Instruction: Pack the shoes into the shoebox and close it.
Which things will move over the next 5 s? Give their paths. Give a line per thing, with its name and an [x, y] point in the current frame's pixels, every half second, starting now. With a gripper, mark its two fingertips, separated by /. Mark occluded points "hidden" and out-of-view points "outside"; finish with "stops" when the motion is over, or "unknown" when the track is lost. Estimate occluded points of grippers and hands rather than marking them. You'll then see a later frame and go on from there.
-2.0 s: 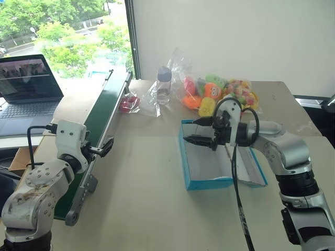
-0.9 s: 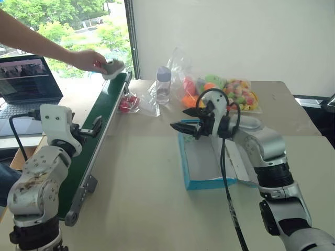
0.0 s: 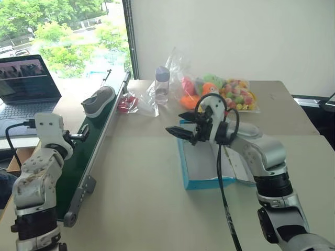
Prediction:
gray shoe with white sole: [99, 102] [89, 119] [83, 130] [121, 92] [177, 92] [181, 91] [212, 91] [214, 150] [211, 154] [207, 157] [202, 159]
left gripper: [62, 125]/[87, 124] [64, 136]/[86, 138] [73, 138]/[85, 143] [111, 105]/[125, 108] [163, 107]/[176, 110] [166, 109]/[180, 114] [154, 110]/[172, 126] [165, 115]/[182, 132] [144, 115]/[163, 128] [120, 112]/[141, 119] [95, 108]/[119, 111]
right gripper: [165, 129]/[178, 115] [163, 132]/[175, 117] [166, 130]/[179, 115] [170, 99]/[184, 95] [178, 81]/[187, 79] [184, 84]/[188, 83] [215, 84]/[219, 81] [213, 139]/[217, 135] [201, 130]/[208, 125] [185, 115]/[196, 109] [169, 101]/[184, 93]

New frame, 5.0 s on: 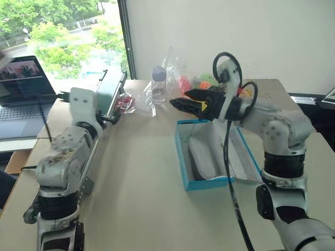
gray shoe with white sole: [2, 61] [94, 70] [108, 83] [100, 99] [92, 117] [85, 133] [91, 125] [133, 97] [173, 88] [182, 89] [203, 90]
left gripper: [95, 108]/[119, 111] [90, 112]/[115, 114] [82, 116]/[107, 117] [73, 125]/[97, 124] [76, 118]/[98, 118] [81, 124]/[87, 124] [87, 115]/[93, 115] [134, 90]/[140, 91] [175, 76]/[180, 79] [183, 76]/[190, 79] [151, 79]/[164, 84]
right gripper: [169, 101]/[184, 93] [161, 119]/[174, 106] [156, 125]/[168, 111] [156, 126]/[168, 112] [156, 125]/[169, 110] [160, 124]/[173, 110] [160, 124]/[174, 110] [169, 79]/[179, 78] [182, 66]/[191, 66] [187, 71]/[193, 69] [209, 74]/[214, 71]

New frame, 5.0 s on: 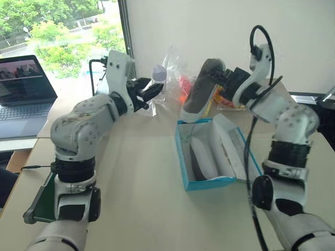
gray shoe with white sole: [204, 159] [203, 159] [206, 160] [207, 159] [207, 158] [205, 156] [211, 156] [208, 155] stops
gray shoe with white sole: [203, 90] [199, 136] [197, 153] [193, 158] [192, 158] [192, 155] [197, 157] [193, 156] stops
blue shoebox with hinged lid: [216, 154] [215, 154] [215, 155] [214, 155] [215, 155] [216, 154] [222, 155] [218, 154] [220, 154] [230, 147] [230, 142]
left gripper: [151, 79]/[164, 84] [161, 93]/[173, 99] [159, 93]/[171, 99] [158, 95]/[170, 101] [162, 97]/[173, 104] [169, 104]/[180, 112] [181, 122]/[186, 135] [186, 124]/[190, 138] [179, 125]/[181, 139] [175, 126]/[176, 140] [172, 100]/[175, 115]
right gripper: [209, 74]/[214, 71] [198, 119]/[202, 116] [193, 138]/[196, 135] [186, 145]/[189, 141] [178, 146]/[183, 139] [199, 127]/[213, 119] [243, 147]/[250, 144] [247, 198]/[253, 197] [246, 187]/[250, 186] [271, 170]/[275, 168] [273, 157]/[278, 155]

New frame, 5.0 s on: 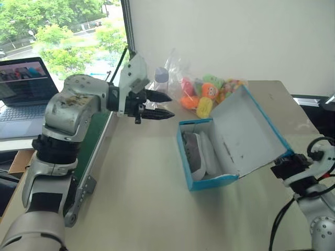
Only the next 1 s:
blue shoebox with hinged lid: [230, 142] [207, 151] [205, 151]
left gripper: [172, 100]/[175, 115] [167, 103]/[171, 118] [164, 107]/[168, 121]
right gripper: [273, 157]/[278, 155] [210, 129]/[217, 129] [193, 143]/[199, 141]

